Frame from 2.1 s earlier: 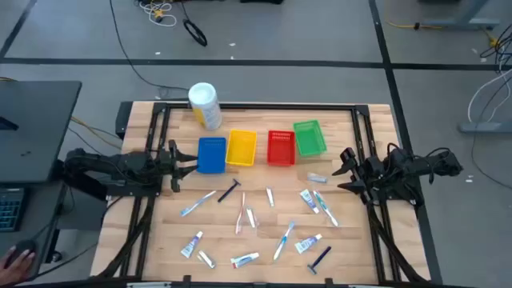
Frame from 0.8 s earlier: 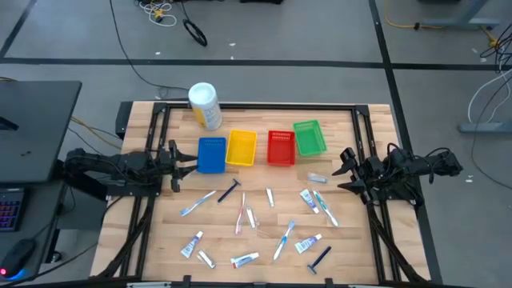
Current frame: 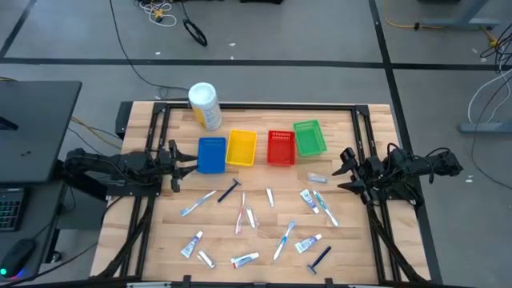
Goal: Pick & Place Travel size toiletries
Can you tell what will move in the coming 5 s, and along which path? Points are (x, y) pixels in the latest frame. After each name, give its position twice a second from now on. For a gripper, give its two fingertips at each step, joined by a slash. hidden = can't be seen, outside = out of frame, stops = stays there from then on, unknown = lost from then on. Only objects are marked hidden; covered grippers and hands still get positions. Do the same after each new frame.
robot's left gripper: (199, 159)/(200, 166) (199, 159)/(200, 166) (199, 159)/(200, 166) (199, 159)/(200, 166) (199, 159)/(200, 166) (199, 159)/(200, 166) (198, 157)/(199, 165) (198, 159)/(197, 166) (208, 164)/(209, 172) (205, 181)/(208, 191) (198, 191)/(203, 199)
robot's right gripper: (337, 186)/(332, 175) (337, 186)/(332, 175) (337, 186)/(332, 175) (337, 186)/(332, 175) (337, 185)/(332, 175) (342, 182)/(337, 172) (345, 177)/(339, 167) (330, 163)/(329, 153) (294, 172)/(295, 163) (284, 171)/(286, 160) (283, 170)/(285, 158)

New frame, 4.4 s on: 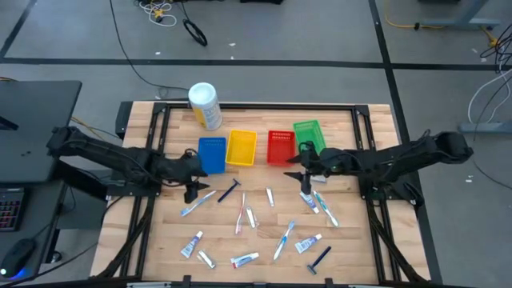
blue and white toothbrush: (198, 203) (198, 203) (198, 202) (198, 202) (208, 187) (212, 156) stops
robot's left gripper: (207, 177)/(209, 187) (199, 191)/(204, 199) (200, 194)/(205, 202) (202, 197)/(203, 199) (216, 179)/(217, 180) (218, 148)/(219, 149) (215, 150)/(217, 151) (213, 151)/(218, 155) (214, 150)/(219, 155) (217, 176)/(221, 182) (216, 197)/(218, 204)

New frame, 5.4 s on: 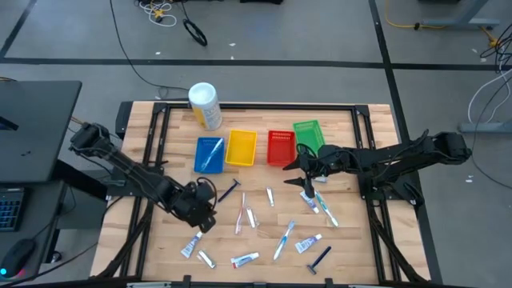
small toothpaste tube: (191, 245) (191, 245) (193, 244) (197, 239) (210, 215) (223, 191) (235, 161) (242, 149) (244, 148) stops
robot's left gripper: (212, 207)/(216, 214) (197, 230)/(200, 237) (193, 239)/(197, 245) (193, 237)/(196, 243) (201, 232)/(202, 234) (220, 192)/(222, 195) (239, 155)/(240, 157) (243, 146)/(244, 149) (242, 143)/(245, 149) (243, 149)/(246, 156) (229, 162)/(232, 170)

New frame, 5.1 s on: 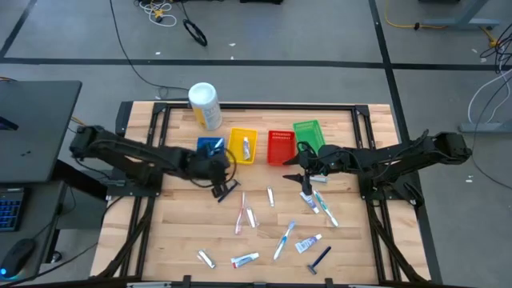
robot's left gripper: (226, 166)/(229, 173) (227, 176)/(230, 184) (231, 174)/(234, 182) (242, 168)/(245, 177) (243, 167)/(246, 176) (245, 164)/(247, 172) (245, 167)/(247, 175) (245, 167)/(247, 175) (245, 166)/(247, 175) (245, 166)/(247, 175) (231, 156)/(234, 164)
robot's right gripper: (283, 176)/(283, 165) (282, 176)/(283, 164) (283, 176)/(283, 165) (283, 178)/(283, 168) (282, 185)/(282, 174) (270, 207)/(271, 198) (267, 202)/(271, 194) (268, 195)/(273, 187) (268, 196)/(273, 189) (271, 193)/(273, 190) (274, 177)/(275, 175)

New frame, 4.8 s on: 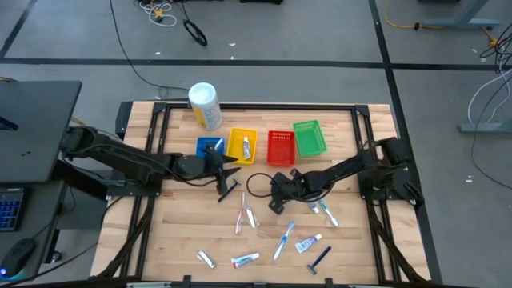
robot's left gripper: (238, 160)/(241, 168) (230, 155)/(233, 163) (230, 155)/(233, 163) (230, 155)/(233, 163) (231, 161)/(234, 169) (231, 162)/(234, 170) (231, 162)/(233, 170) (230, 165)/(232, 174) (228, 174)/(230, 182) stops
robot's right gripper: (275, 192)/(277, 190) (277, 148)/(279, 146) (278, 146)/(281, 144) (275, 151)/(281, 146) (276, 166)/(280, 159) (282, 205)/(280, 196) (278, 216)/(276, 207) (275, 215)/(272, 205) (276, 214)/(273, 204) (308, 238)/(304, 228) (325, 262)/(320, 252)

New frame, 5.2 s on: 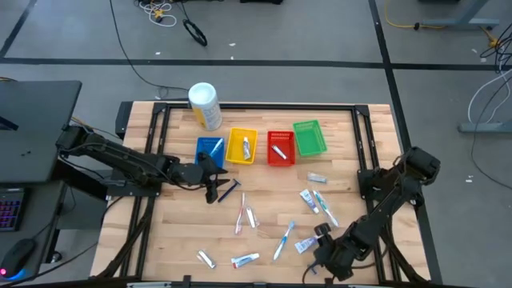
dark blue razor: (318, 261) (318, 261) (315, 258) (306, 205) (297, 152) hidden (310, 142) stops
robot's right gripper: (324, 261)/(319, 251) (319, 258)/(317, 252) (316, 259)/(315, 256) (295, 227)/(295, 224) (297, 150)/(298, 149) (310, 137)/(312, 136) (307, 143)/(309, 142) (308, 144)/(311, 140) (301, 139)/(306, 134) (286, 160)/(288, 153) (287, 204)/(285, 196)

